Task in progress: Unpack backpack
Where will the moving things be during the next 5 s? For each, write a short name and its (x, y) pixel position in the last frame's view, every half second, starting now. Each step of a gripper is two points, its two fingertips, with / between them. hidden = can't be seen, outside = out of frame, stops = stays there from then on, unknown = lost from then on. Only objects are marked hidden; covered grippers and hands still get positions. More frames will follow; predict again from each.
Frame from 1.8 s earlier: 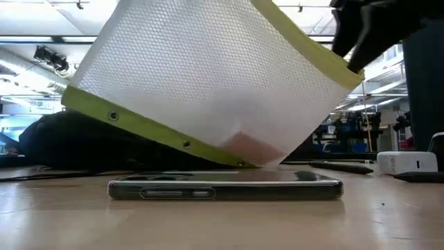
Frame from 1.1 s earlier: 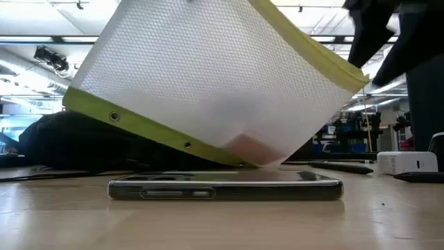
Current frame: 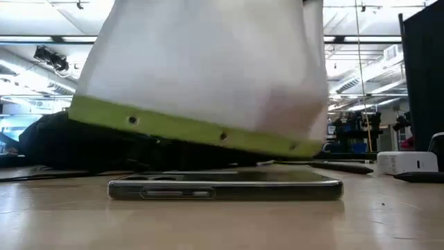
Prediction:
white mesh pouch with yellow-green trim: (203, 66) (212, 76) (211, 83) (212, 85) (219, 86) (221, 86) (220, 87) (219, 87) (219, 88) stops
pink block: (291, 115) (298, 125) (286, 145) (280, 149) (283, 149) (286, 150) (286, 151) (286, 151) (285, 153) (283, 155) (277, 160)
black pen: (341, 167) (341, 167) (349, 167) stops
left gripper: outside (162, 2)/(158, 8) (163, 13)/(159, 19) (164, 12)/(160, 19) (172, 18)/(167, 24) (174, 20)/(169, 26) (173, 20)/(168, 26) (172, 22)/(167, 28) (171, 26)/(167, 31) (171, 28)/(166, 33) (169, 31)/(164, 36)
right gripper: (300, 0)/(305, 1) (284, 8)/(289, 12) (285, 23)/(290, 29) (327, 26)/(342, 22) (369, 71)/(397, 65) (385, 134)/(418, 134) (397, 162)/(437, 160) (402, 173)/(443, 170) outside outside (260, 8)/(302, 6)

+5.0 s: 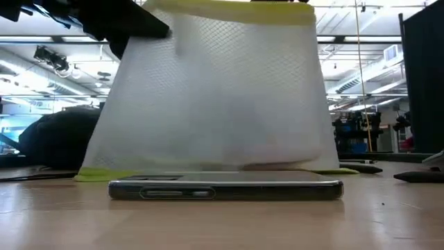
black pen: (350, 167) (350, 167) (350, 167) (358, 167) (366, 166) (370, 166) (382, 159) (386, 159) (380, 165) (373, 165) (373, 165)
right gripper: (260, 8)/(302, 6) (295, 6)/(318, 12) (350, 115)/(356, 117) (349, 152)/(356, 155) (353, 168)/(362, 170) (360, 168)/(369, 169) (365, 162)/(373, 162) (356, 118)/(362, 118) (337, 51)/(342, 52) (395, 130)/(404, 127) (373, 149)/(387, 151)

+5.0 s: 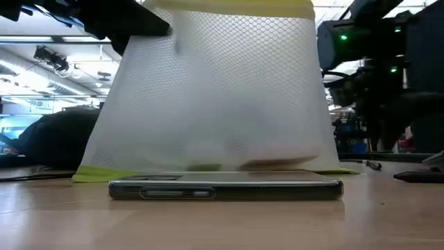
black pen: (373, 165) (363, 164) (352, 164) (341, 164) (336, 164) (346, 163) (358, 159) (357, 153) hidden (325, 165) (325, 165)
right gripper: (373, 149)/(387, 151) (367, 157)/(381, 158) (362, 164)/(375, 165) (346, 156)/(356, 157) (309, 150)/(321, 152) (314, 162)/(327, 163) (329, 158)/(338, 158) (322, 123)/(328, 124) (295, 59)/(301, 61) (295, 52)/(305, 56) (334, 135)/(343, 138)

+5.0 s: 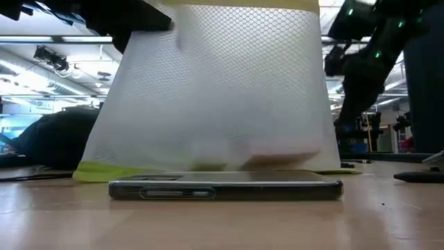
black pen: (325, 165) (325, 165) (325, 165) (325, 165) (323, 165) hidden hidden (338, 163) (342, 153) hidden (385, 162)
right gripper: (334, 135)/(343, 138) (333, 156)/(346, 157) (330, 143)/(340, 145) (334, 133)/(346, 135) (333, 158)/(348, 160) (326, 156)/(341, 159) (334, 163)/(348, 164) (347, 165)/(355, 166) (357, 153)/(364, 154) (343, 100)/(348, 100) (343, 87)/(348, 87)

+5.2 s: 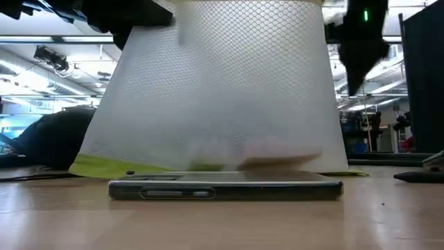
black pen: (385, 162) (385, 162) (385, 162) (385, 162) (373, 137) (342, 74) hidden hidden hidden (223, 143) (223, 143)
right gripper: (349, 96)/(354, 96) (374, 147)/(381, 148) (375, 163)/(384, 163) (375, 166)/(382, 166) (363, 139)/(370, 140) (334, 72)/(341, 74) (309, 35)/(316, 37) (286, 17)/(293, 20) (267, 3)/(274, 6) outside outside

